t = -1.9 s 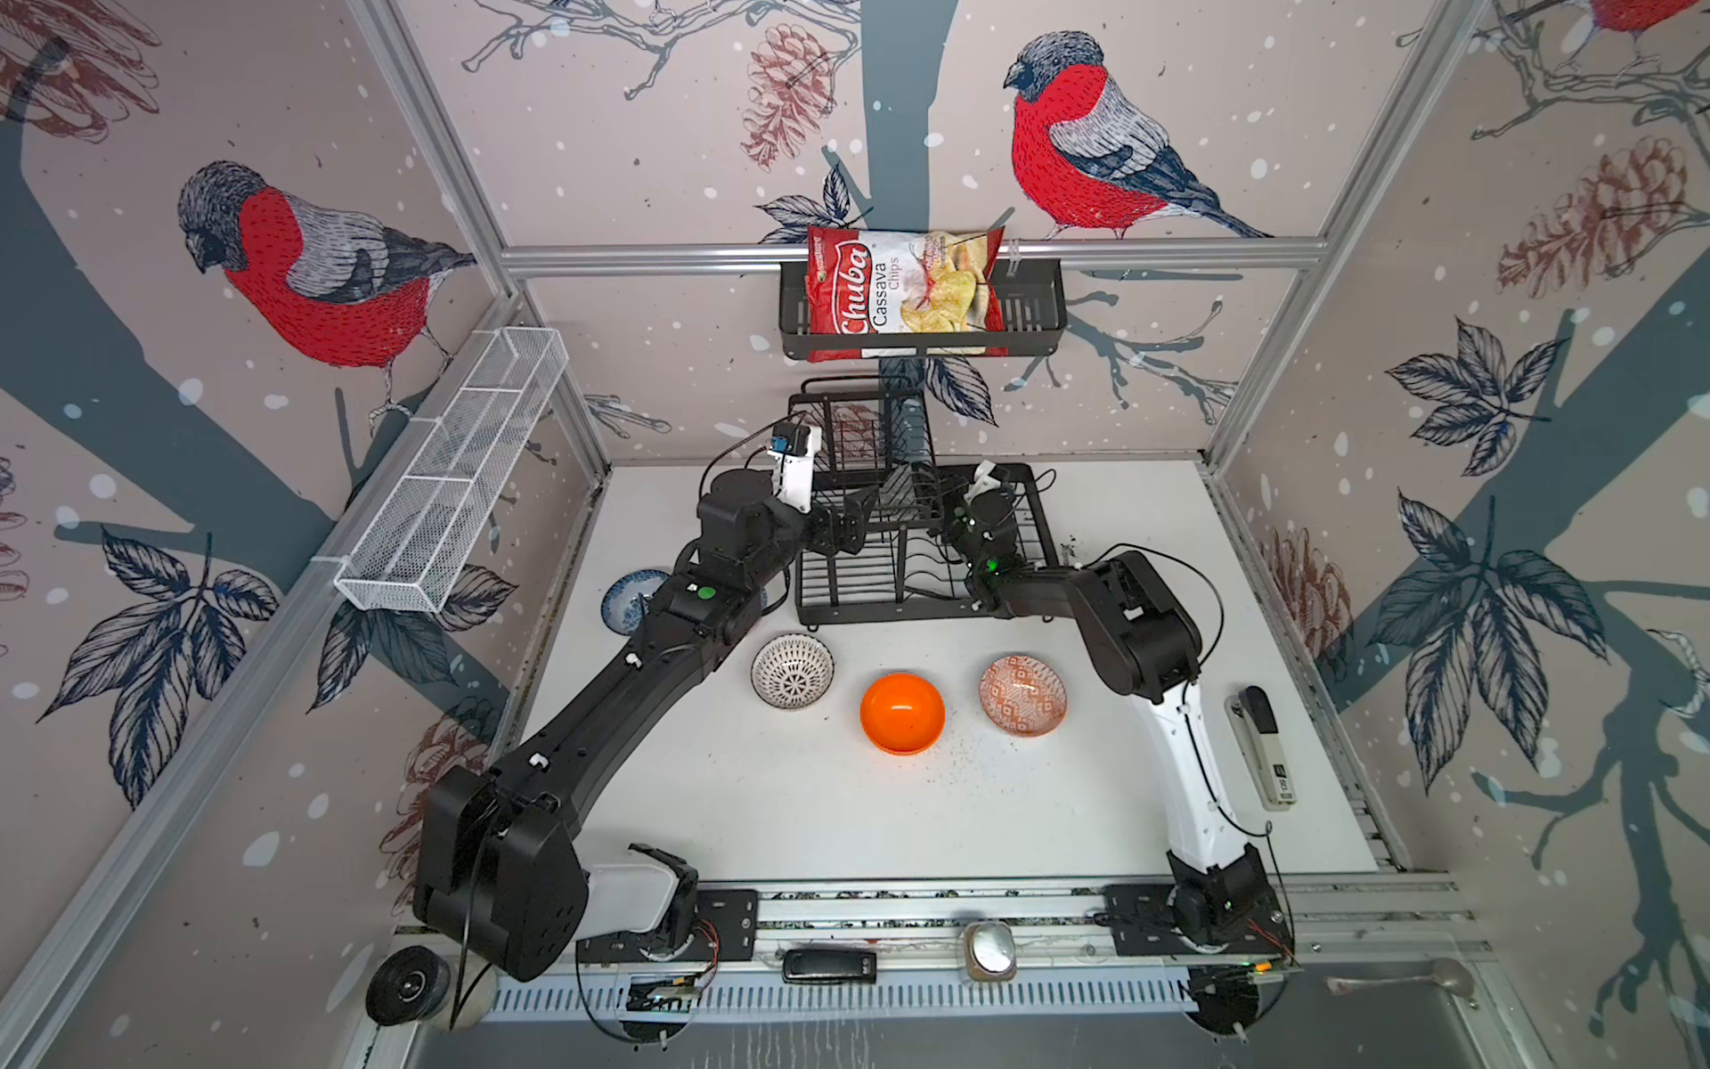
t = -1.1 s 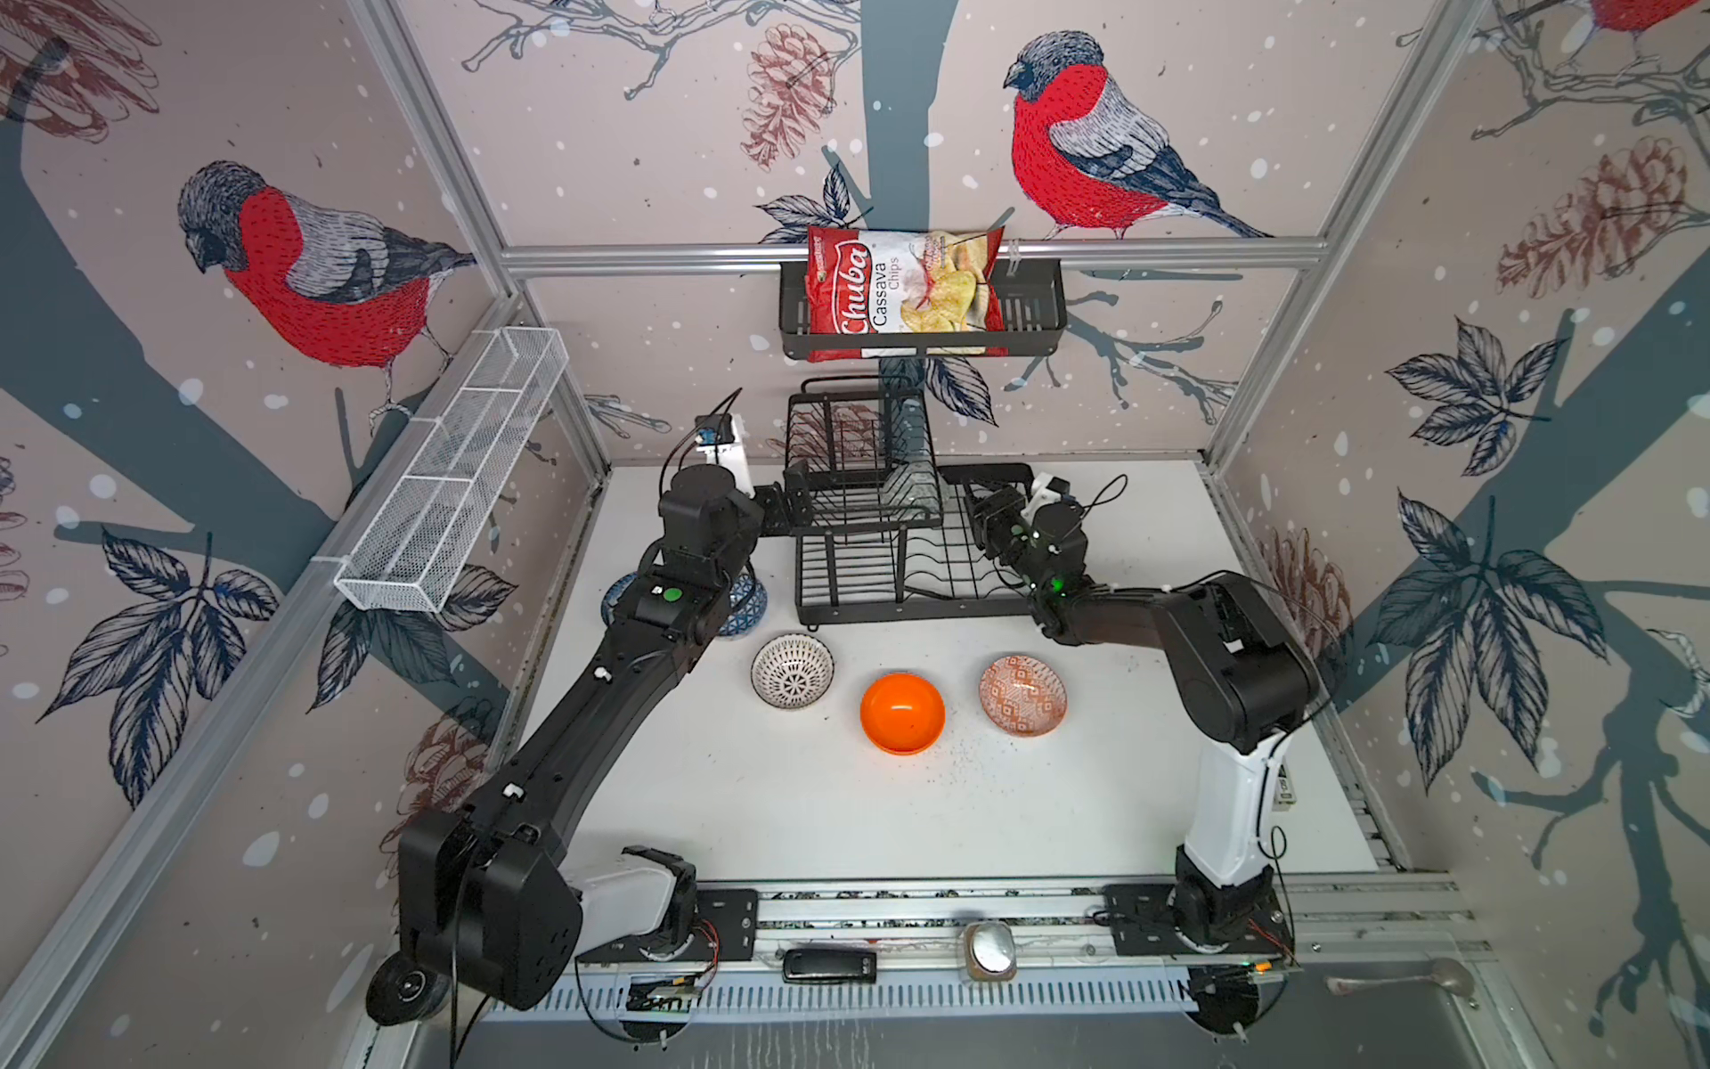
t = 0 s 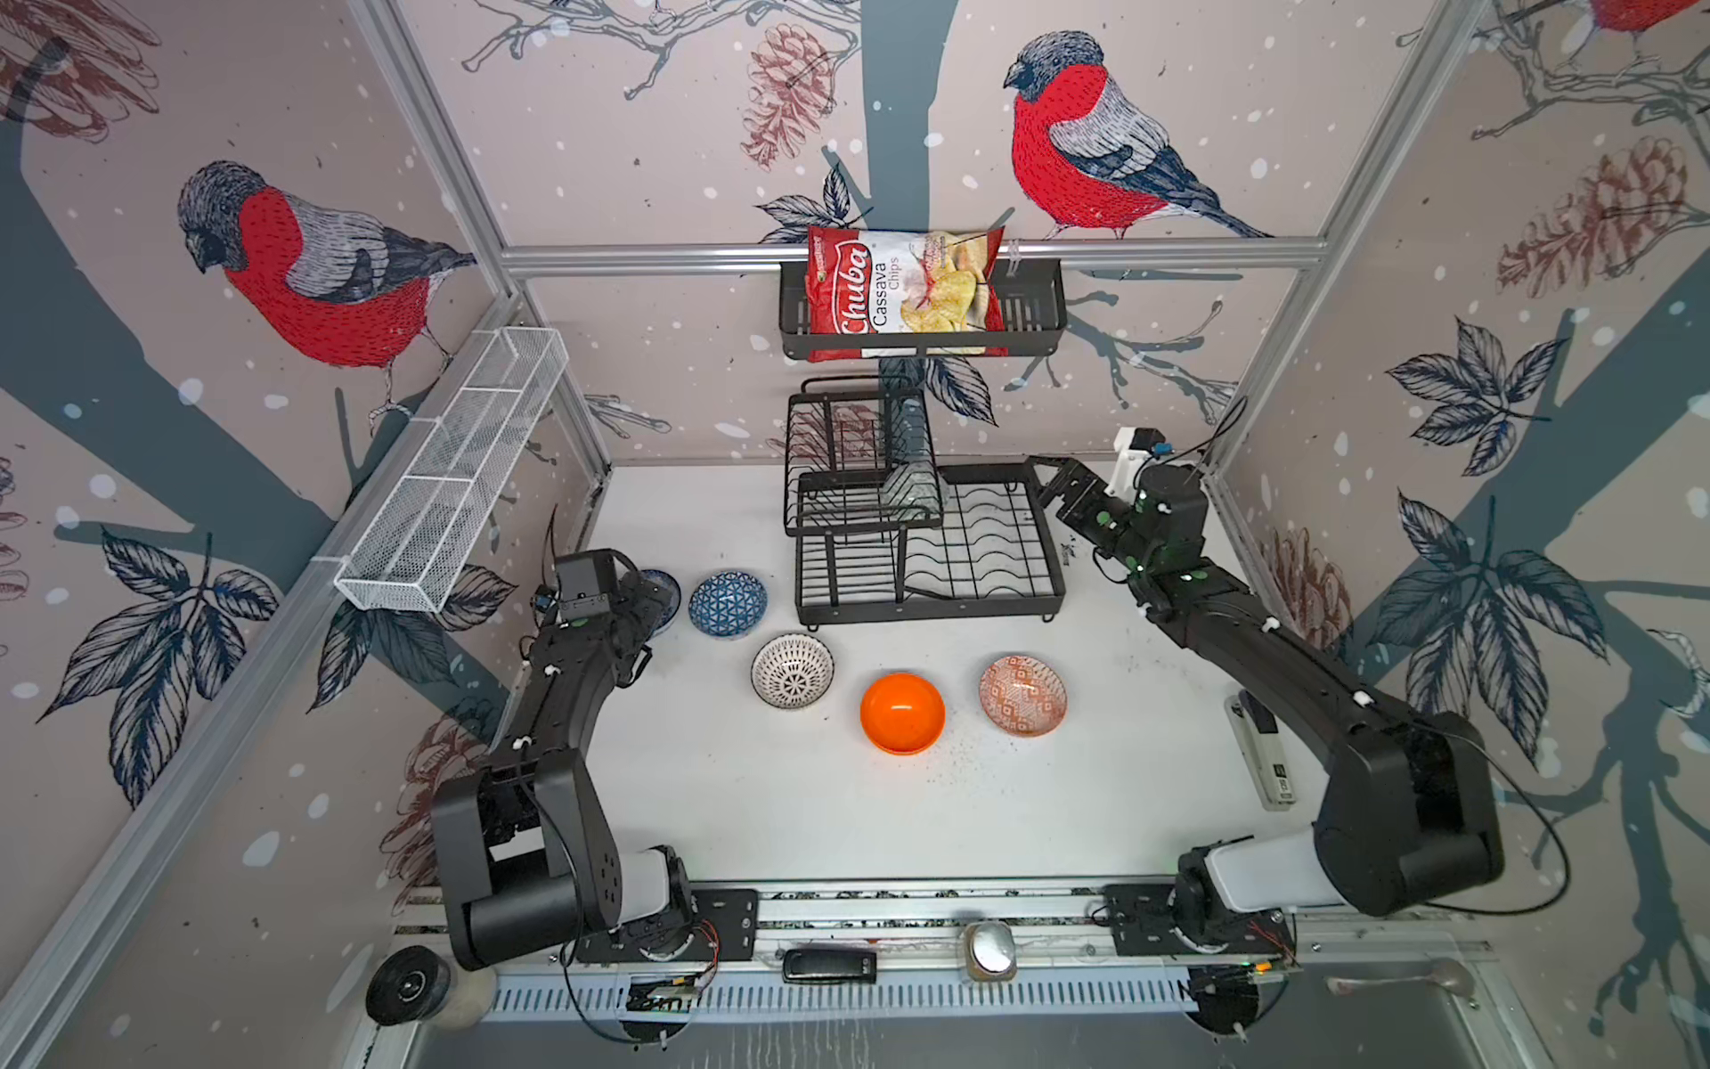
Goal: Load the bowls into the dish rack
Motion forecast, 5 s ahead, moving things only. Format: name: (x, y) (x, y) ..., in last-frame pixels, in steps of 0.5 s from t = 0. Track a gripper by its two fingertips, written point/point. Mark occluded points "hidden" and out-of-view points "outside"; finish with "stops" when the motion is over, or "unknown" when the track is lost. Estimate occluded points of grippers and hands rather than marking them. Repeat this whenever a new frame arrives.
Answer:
blue and white floral bowl: (639, 601) (639, 601) (642, 596) (645, 591) (643, 558) (652, 477) (739, 389) (837, 365) (892, 373) (916, 379) (908, 388)
robot's left gripper: (622, 655)/(652, 596) (628, 661)/(640, 626) (630, 658)/(634, 641) (635, 644)/(636, 641) (621, 608)/(622, 605) (626, 505)/(628, 502) (702, 408)/(705, 407) (795, 381)/(799, 380) (854, 388)/(858, 387) (875, 392)/(879, 392) (871, 401)/(875, 400)
robot's right gripper: (1028, 461)/(1064, 489) (1047, 466)/(1083, 493) (995, 467)/(1037, 472) (971, 482)/(1016, 477) (927, 509)/(976, 491) (930, 477)/(986, 469) (980, 387)/(1016, 418) (976, 311)/(969, 365) (947, 311)/(928, 363) (936, 309)/(918, 353) (933, 322)/(923, 350)

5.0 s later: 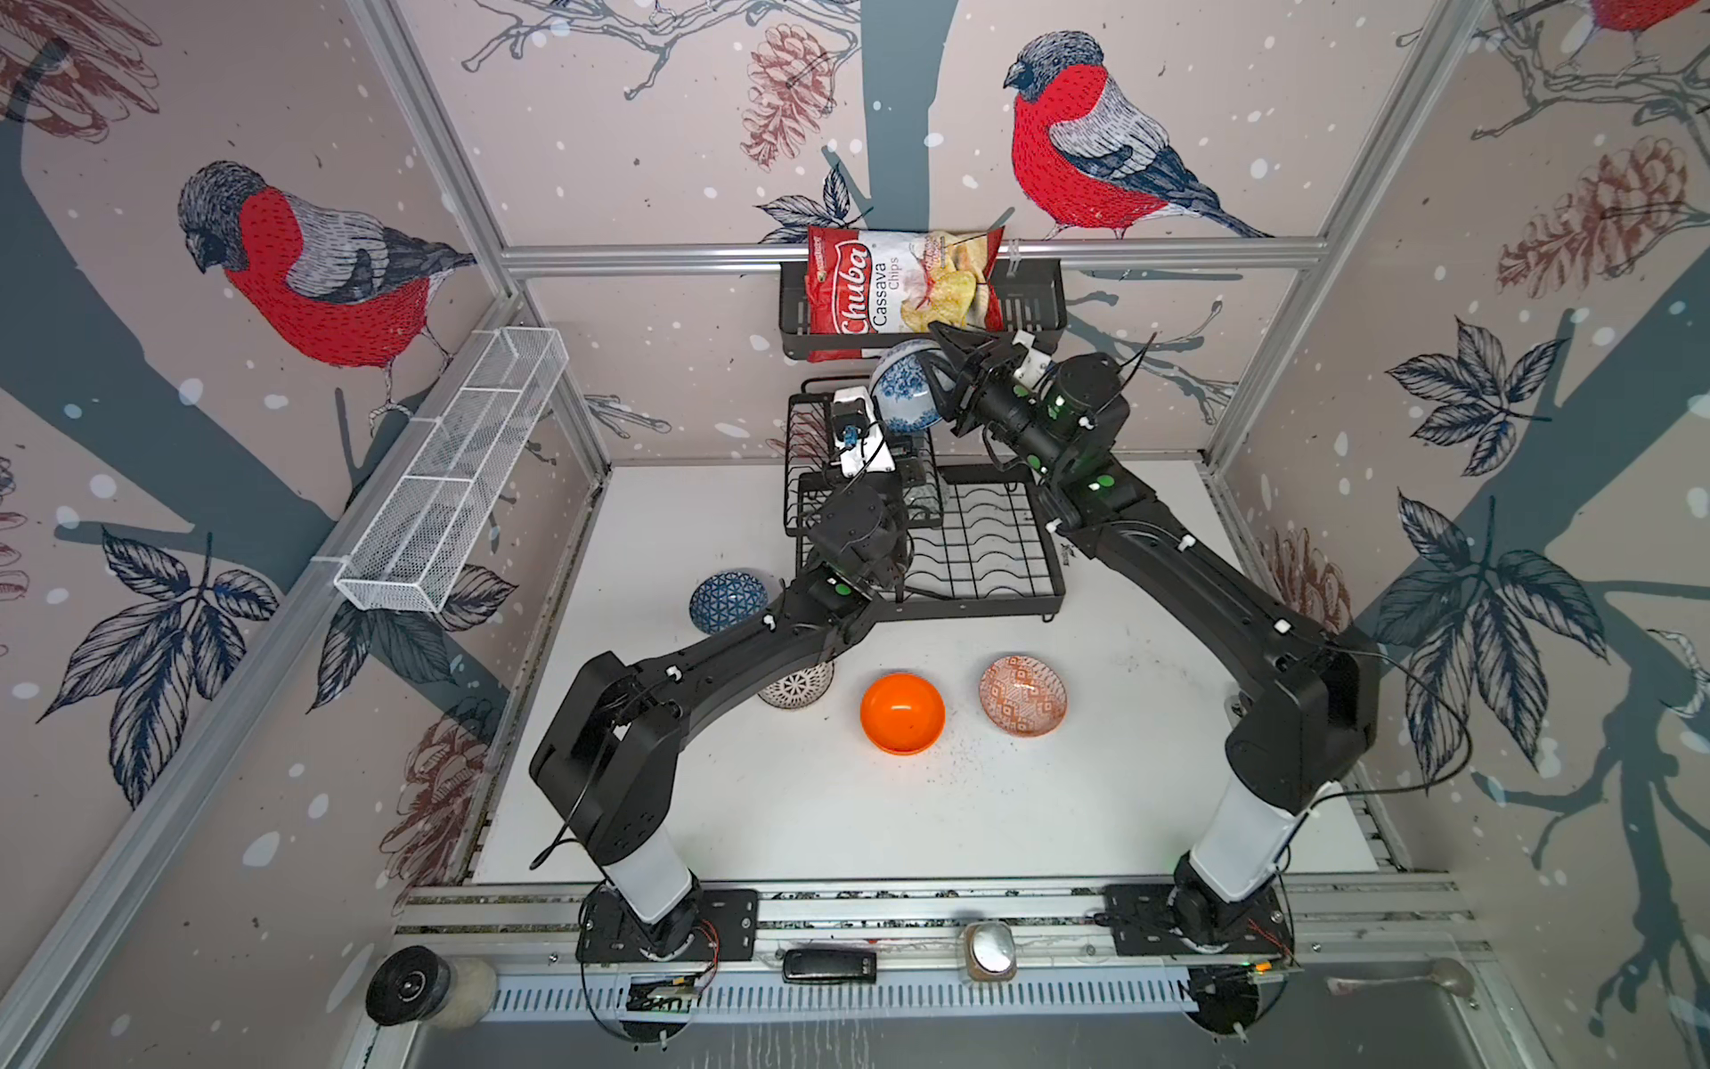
blue and white floral bowl: (908, 388) (908, 386) (912, 386) (942, 382) (979, 385) (1022, 434) (1014, 487) (976, 510) (944, 517) (929, 523) (922, 526)
robot's left gripper: (871, 401)/(875, 400) (869, 404)/(874, 404) (871, 407)/(883, 405) (850, 405)/(901, 400) (838, 404)/(922, 400) (858, 391)/(933, 409) (868, 436)/(934, 466) (872, 456)/(933, 493) (856, 461)/(917, 496) (846, 459)/(908, 490) (845, 458)/(907, 487)
robot's right gripper: (933, 322)/(923, 350) (926, 338)/(923, 345) (932, 348)/(930, 353) (962, 347)/(959, 352) (1000, 350)/(998, 355) (1042, 409)/(1040, 413) (1021, 463)/(1021, 466) (973, 486)/(974, 489) (933, 488)/(934, 492) (909, 488)/(910, 491) (907, 496)/(907, 499)

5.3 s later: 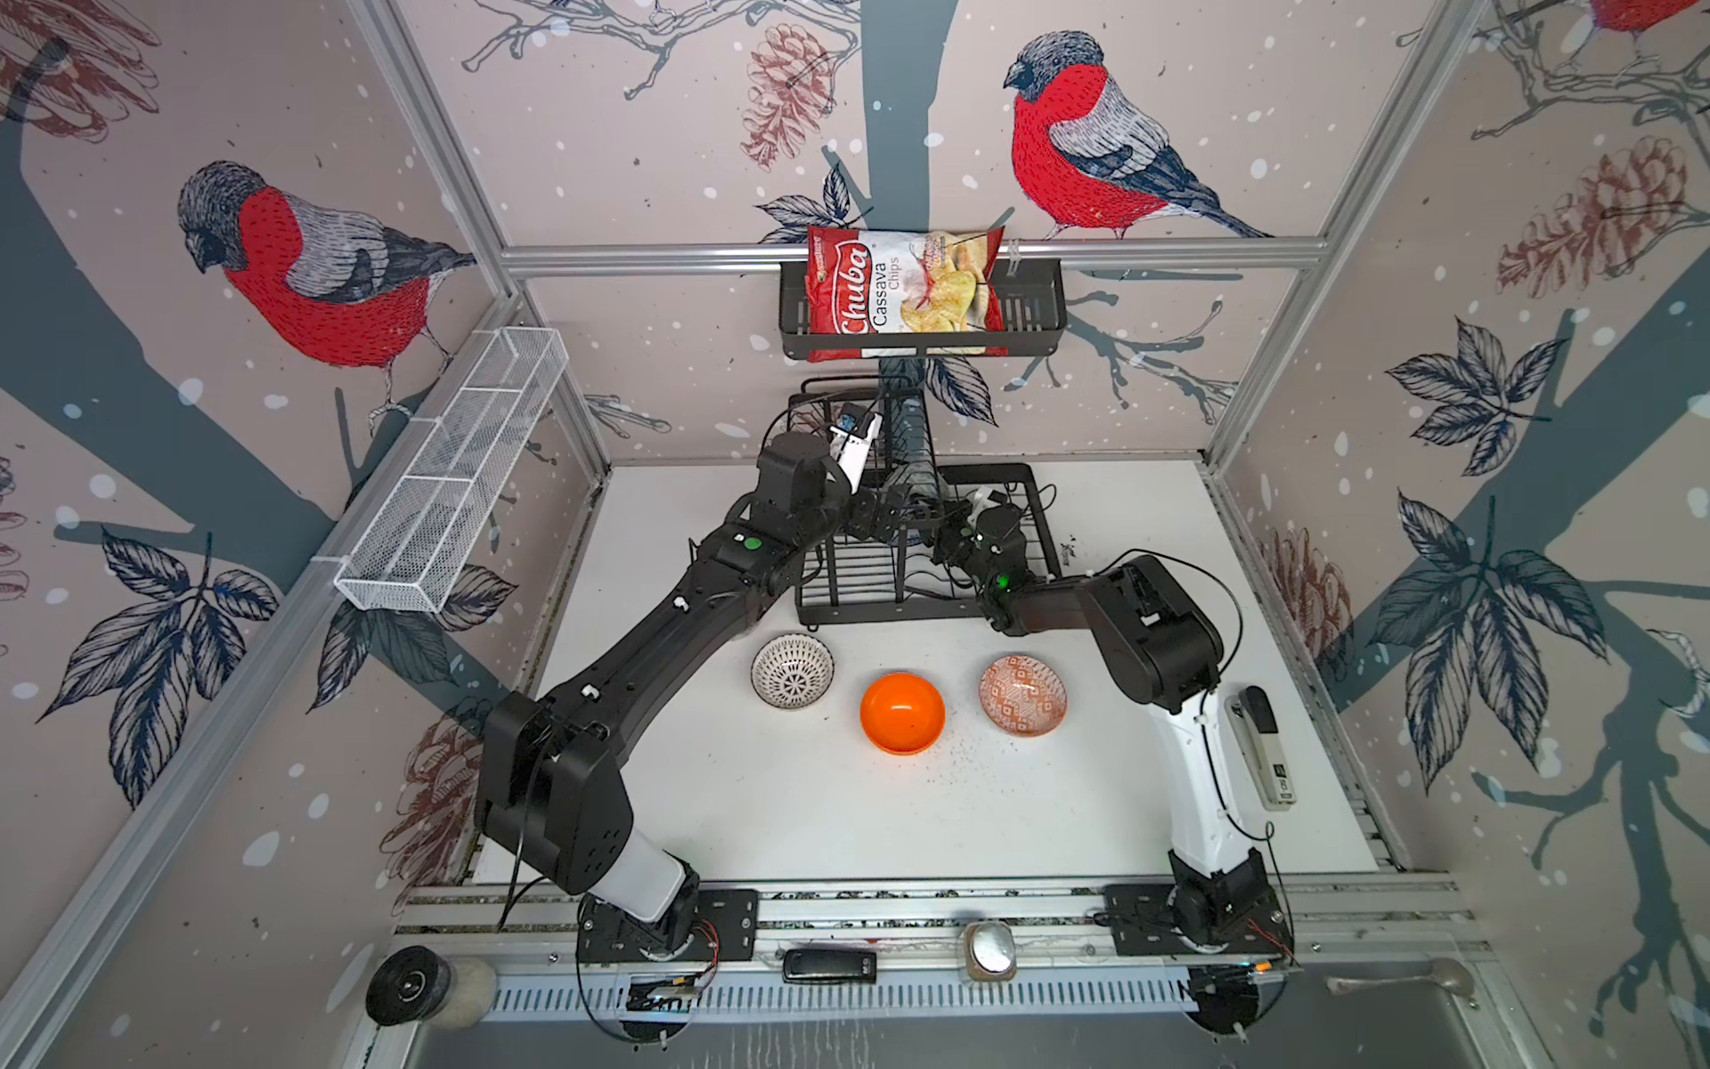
robot's left gripper: (845, 458)/(907, 487) (844, 456)/(907, 485) (843, 454)/(906, 483) (842, 455)/(905, 484) (839, 455)/(903, 483) (828, 449)/(895, 477) (782, 438)/(856, 457) (651, 521)/(711, 492) (647, 622)/(698, 579) (685, 641)/(714, 612) (699, 638)/(708, 628)
robot's right gripper: (909, 497)/(909, 500) (908, 499)/(907, 505) (907, 500)/(906, 509) (908, 493)/(907, 503) (913, 492)/(912, 505) (930, 490)/(929, 510) (972, 498)/(973, 533) (994, 483)/(1006, 528) (989, 439)/(1035, 462) (914, 473)/(974, 465) (917, 474)/(977, 467)

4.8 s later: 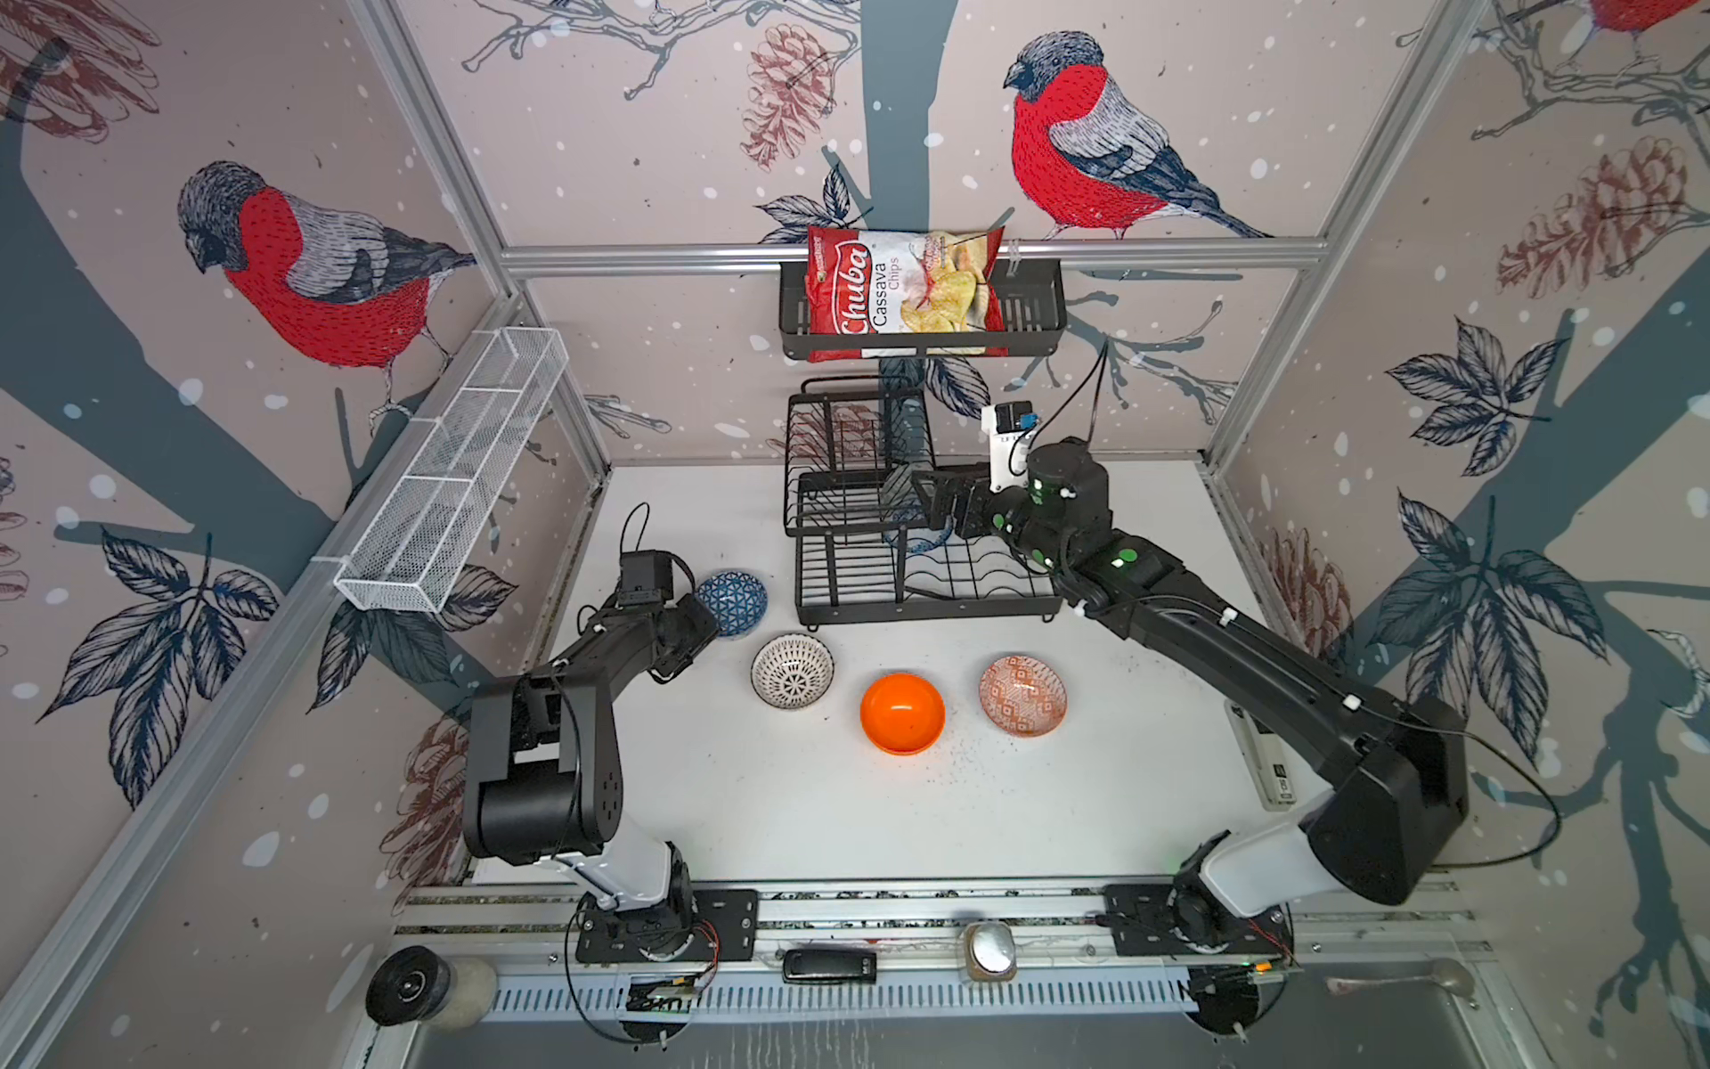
dark blue geometric patterned bowl: (727, 601) (719, 580) (703, 532) (706, 437) (791, 377) (880, 358) (934, 370) (927, 386) (916, 394) stops
robot's left gripper: (692, 646)/(713, 626) (698, 630)/(701, 628) (676, 556)/(679, 553) (660, 460)/(663, 457) (766, 386)/(770, 384) (850, 365)/(855, 363) (893, 376)/(897, 374) (886, 396)/(891, 395) (878, 405)/(883, 404) stops
robot's right gripper: (913, 476)/(973, 468) (923, 467)/(983, 463) (927, 463)/(985, 461) (918, 435)/(974, 433) (977, 352)/(1003, 392) (1000, 314)/(985, 371) (973, 306)/(949, 358) (959, 310)/(940, 349) (941, 324)/(928, 356) (929, 349)/(926, 356) (934, 358)/(932, 363)

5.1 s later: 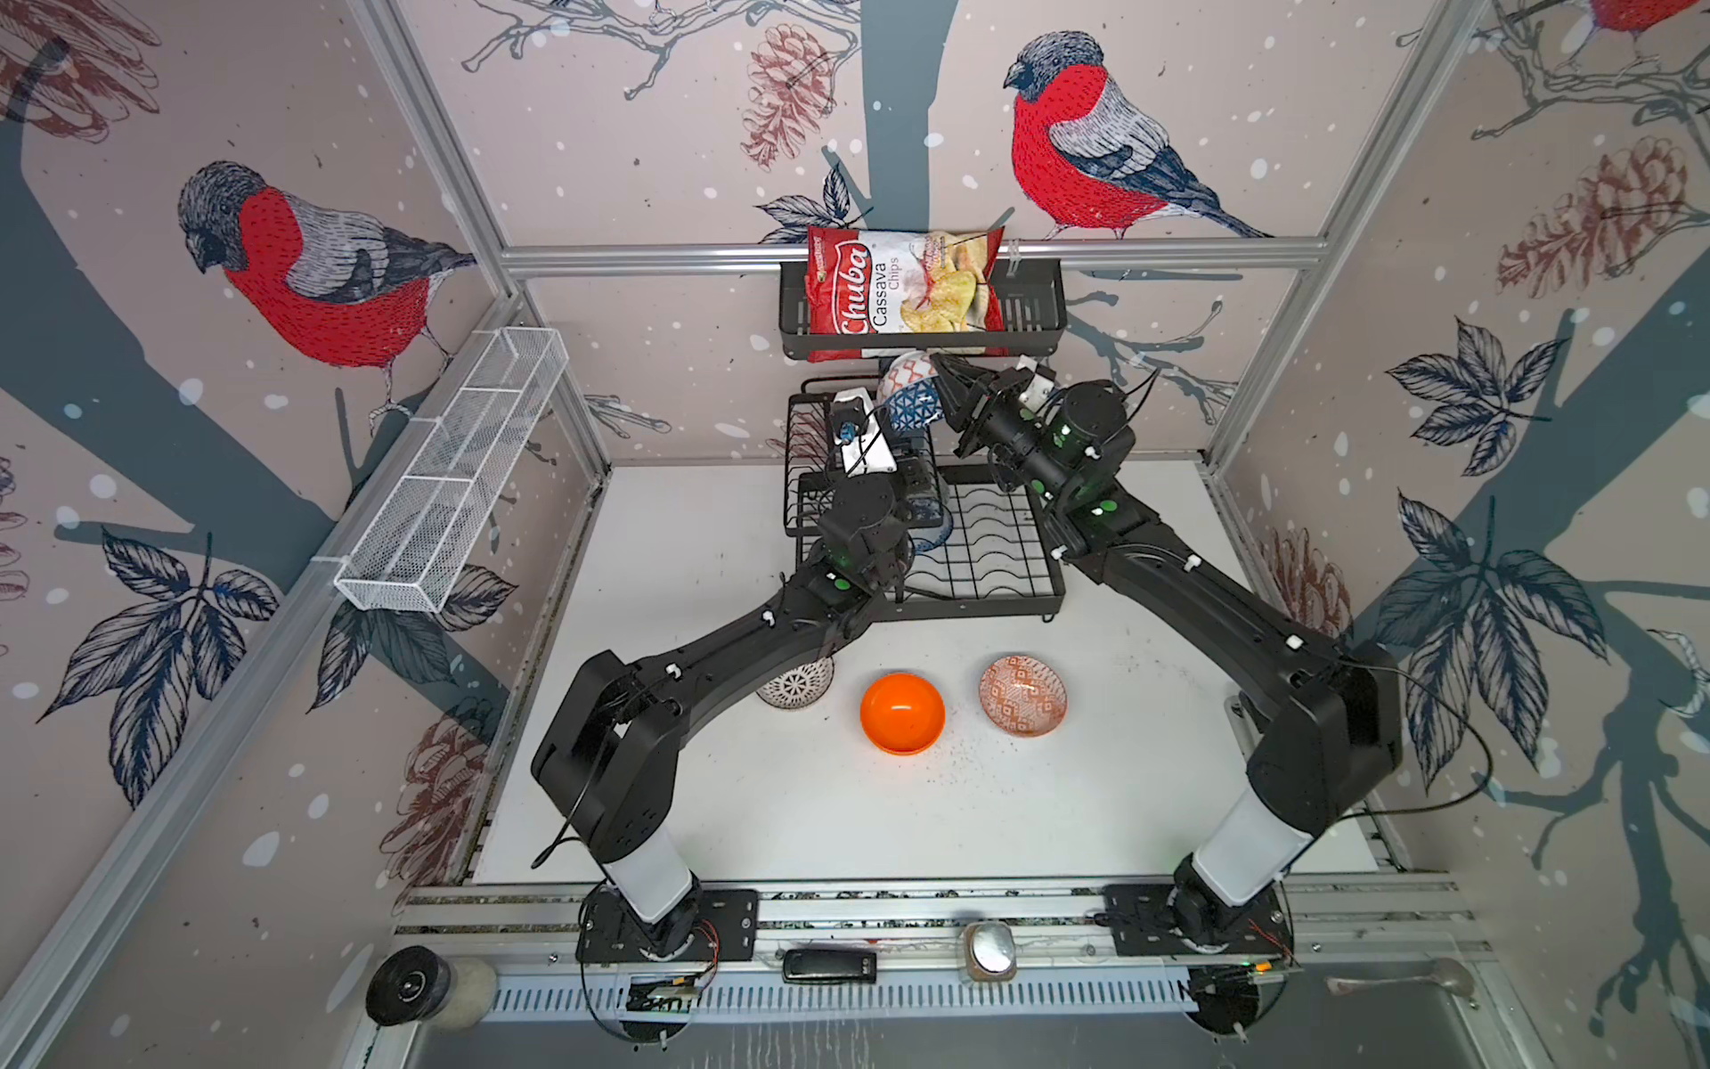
dark blue geometric patterned bowl: (911, 393) (935, 390) (997, 417) (1015, 495) (973, 540) (938, 549) (925, 551) stops
robot's left gripper: (877, 410)/(887, 408) (851, 419)/(908, 412) (855, 401)/(935, 407) (883, 434)/(951, 466) (876, 456)/(940, 492) (866, 462)/(931, 497) stops
robot's right gripper: (934, 356)/(932, 361) (955, 359)/(953, 364) (1018, 386)/(1016, 390) (1038, 468)/(1037, 472) (978, 510)/(978, 514) (940, 516)/(939, 520) (922, 515)/(921, 519) (912, 520)/(911, 524) (919, 531)/(918, 535) stops

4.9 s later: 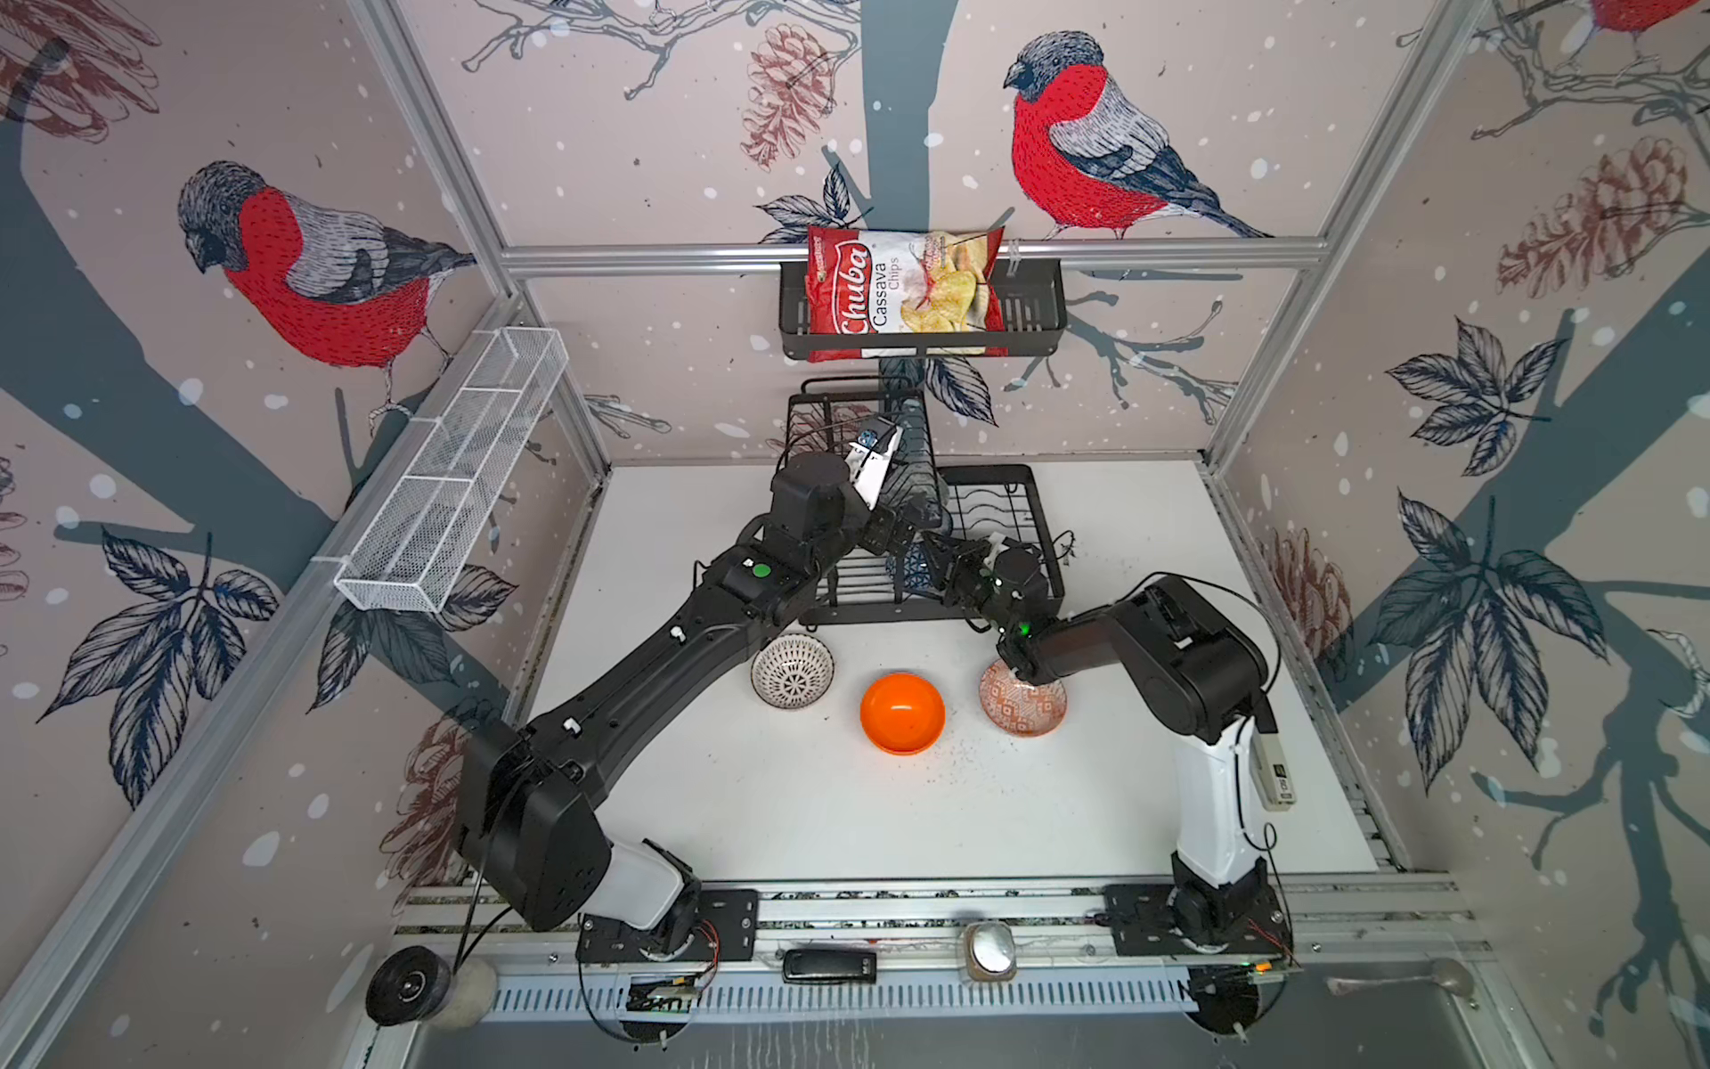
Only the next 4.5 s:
robot's left gripper: (855, 460)/(921, 494) (854, 458)/(920, 492) (853, 456)/(920, 490) (837, 449)/(906, 479) (811, 438)/(884, 455) (731, 456)/(802, 449) (673, 551)/(728, 516) (706, 661)/(752, 618) (719, 690)/(763, 647) (733, 675)/(781, 640)
robot's right gripper: (923, 535)/(920, 544) (923, 533)/(920, 547) (929, 524)/(926, 542) (939, 525)/(936, 553) (975, 511)/(973, 558) (1013, 461)/(1028, 509) (951, 462)/(997, 488) (934, 544)/(995, 541) (918, 594)/(975, 564) (925, 643)/(982, 606)

